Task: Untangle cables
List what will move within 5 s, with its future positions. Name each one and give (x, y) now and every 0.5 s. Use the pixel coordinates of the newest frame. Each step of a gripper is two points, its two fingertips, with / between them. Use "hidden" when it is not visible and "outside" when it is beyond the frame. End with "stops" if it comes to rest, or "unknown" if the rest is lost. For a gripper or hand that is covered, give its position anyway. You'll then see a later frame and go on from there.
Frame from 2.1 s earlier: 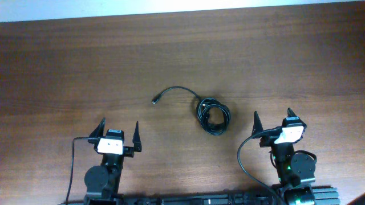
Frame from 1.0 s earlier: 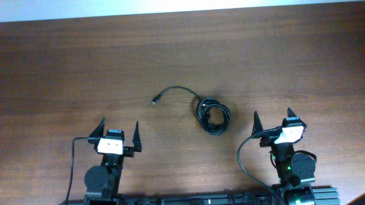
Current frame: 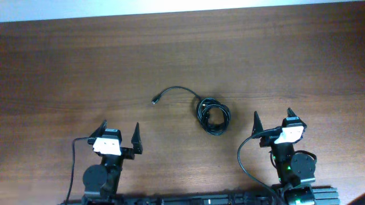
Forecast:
robot's left gripper: (107, 121)/(137, 124) (110, 112)/(140, 116) (124, 103)/(152, 110) (170, 84)/(191, 93) (198, 107)/(203, 111) (197, 107)/(197, 107) (206, 109)/(206, 109) (208, 111)/(208, 111) (208, 112)/(208, 112) (207, 106)/(207, 106) (203, 111)/(203, 111)
robot's right gripper: (257, 112)/(287, 109) (257, 113)/(287, 109) (257, 112)/(287, 109) (257, 113)/(287, 109) (257, 113)/(287, 109) (257, 113)/(287, 109) (246, 117)/(271, 112) (228, 119)/(248, 118) (229, 120)/(233, 121) (227, 114)/(234, 116) (229, 121)/(229, 121)

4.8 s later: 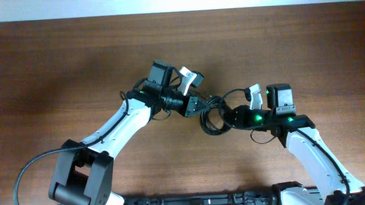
long black cable: (216, 116) (220, 113) (219, 107) (218, 104) (218, 104) (218, 104) (204, 110) (205, 103) (206, 102) (192, 102) (177, 101)
medium black cable: (216, 116) (216, 112) (215, 105) (215, 102) (215, 102) (215, 102) (200, 108) (201, 102) (202, 97) (189, 97) (175, 97)
short black cable: (200, 105) (200, 104) (199, 100) (198, 99) (199, 99) (200, 99) (190, 103) (192, 100) (194, 93) (182, 90) (170, 87)
robot's left gripper: (209, 107)/(209, 107) (192, 108)/(192, 108) (193, 108)/(203, 111) (213, 123)/(213, 123) (214, 117)/(214, 117) (218, 113)/(218, 113) (189, 90)/(197, 92) (180, 98)/(195, 101) (186, 93)/(186, 93) (169, 86)/(169, 86) (168, 86)/(168, 86)
robot's right gripper: (225, 116)/(227, 117) (234, 121)/(235, 121) (233, 112)/(234, 112) (233, 112)/(234, 112) (233, 112)/(234, 112) (233, 112)/(234, 113) (219, 110)/(220, 110) (218, 102)/(219, 102) (221, 109)/(222, 109) (234, 106)/(241, 107) (224, 111)/(231, 111)

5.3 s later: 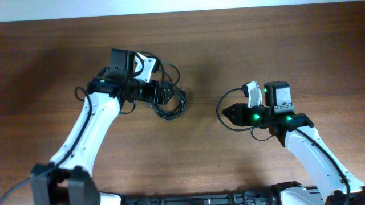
long black cable: (168, 101) (176, 103) (184, 104) (191, 105) (199, 109) (201, 110) (202, 112) (202, 113) stops
medium black cable: (167, 97) (174, 99) (181, 101) (189, 103) (196, 106) (196, 110) (193, 114) (191, 117) stops
short black cable: (163, 85) (165, 87) (167, 88) (170, 90) (179, 97) (182, 101) (183, 104) (184, 107) (187, 109) (188, 109) (184, 109)
robot's left gripper: (152, 89)/(173, 92) (169, 106)/(183, 114) (177, 114)/(177, 114) (198, 120)/(198, 120) (207, 119)/(207, 119) (210, 121)/(210, 121) (158, 90)/(158, 90) (170, 94)/(183, 104) (183, 120)/(193, 129) (186, 123)/(195, 132) (187, 116)/(187, 116)
robot's right gripper: (224, 112)/(231, 112) (224, 113)/(231, 113) (224, 113)/(231, 113) (215, 112)/(223, 111) (212, 115)/(217, 113) (218, 115)/(218, 115) (233, 115)/(233, 115) (238, 114)/(238, 115) (238, 115)/(238, 115) (238, 115)/(238, 115) (245, 120)/(245, 120)

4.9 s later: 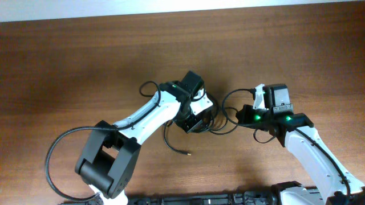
long black cable: (202, 113) (205, 116) (205, 116) (207, 115) (222, 106) (270, 93) (269, 109) (268, 116) (268, 116) (299, 111) (335, 111)
medium black cable: (191, 117) (186, 118) (186, 118) (180, 113) (133, 80) (137, 84) (147, 99) (151, 106) stops
short black cable: (188, 109) (179, 110) (184, 111) (180, 108) (126, 91) (128, 94) (140, 104) (145, 108) (145, 108) (145, 108) (148, 106)
robot's left gripper: (192, 126)/(192, 126) (130, 83)/(152, 86) (188, 109)/(206, 126) (193, 125)/(193, 125) (100, 72)/(100, 72) (127, 70)/(127, 70) (132, 86)/(132, 86) (149, 90)/(149, 90) stops
robot's right gripper: (238, 116)/(238, 116) (250, 119)/(250, 119) (250, 119)/(250, 119) (250, 119)/(250, 119) (305, 87)/(305, 87) outside outside (249, 90)/(269, 91) (220, 132)/(236, 126) (240, 121)/(241, 121) (361, 90)/outside

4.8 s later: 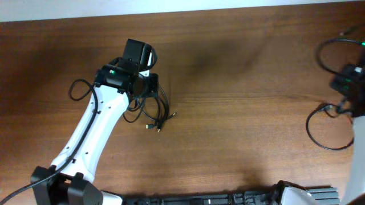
long black cable: (336, 105) (333, 121) (332, 116) stops
medium black cable: (149, 106) (156, 99) (204, 108) (202, 107) (200, 107) (192, 104) (188, 103) (185, 101) (217, 99) (257, 97) (297, 94)
short black cable: (145, 107) (153, 102) (197, 106) (194, 105) (192, 104) (184, 102) (180, 101) (178, 99) (165, 97) (149, 97) (132, 96)
robot's left gripper: (147, 87)/(147, 87) (161, 82)/(161, 82) (165, 82)/(186, 94) (182, 84)/(197, 92) (187, 91)/(187, 91) (172, 91)/(172, 91) (170, 87)/(170, 87) (173, 84)/(173, 84) (153, 82)/(153, 82) (115, 81)/(115, 81) (114, 80)/(114, 80)
robot's right gripper: (354, 83)/(354, 83) (307, 84)/(332, 103) (239, 94)/(265, 96) (220, 103)/(239, 104) (218, 103)/(236, 104) (194, 100)/(209, 100) (206, 110)/(221, 112) (209, 110)/(216, 111) (252, 102)/(252, 102) (349, 101)/(349, 101) (359, 101)/(359, 101)

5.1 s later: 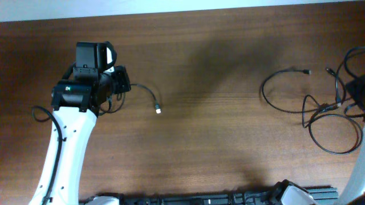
medium black cable: (305, 94) (312, 83) (318, 78) (321, 78) stops
short black cable: (129, 96) (148, 98) (187, 95) (221, 109) (229, 119) (233, 111) (240, 97) (331, 94) (339, 106) stops
robot's left gripper: (120, 79)/(120, 79) (146, 82)/(146, 82) (170, 80)/(170, 80) (183, 83)/(204, 95) (166, 83)/(191, 95) (167, 84)/(190, 95) (167, 84)/(189, 95) (167, 84)/(189, 95) (164, 82)/(188, 93) (123, 83)/(151, 80) (109, 113)/(137, 106)
robot's right gripper: (362, 90)/(363, 90) outside (302, 83)/(323, 103) (258, 84)/(283, 93) (239, 112)/(265, 118) (244, 120)/(245, 120) (262, 76)/(262, 76) (345, 64)/(362, 80) (293, 59)/(320, 74) (240, 88)/(267, 88) (244, 116)/(272, 116)

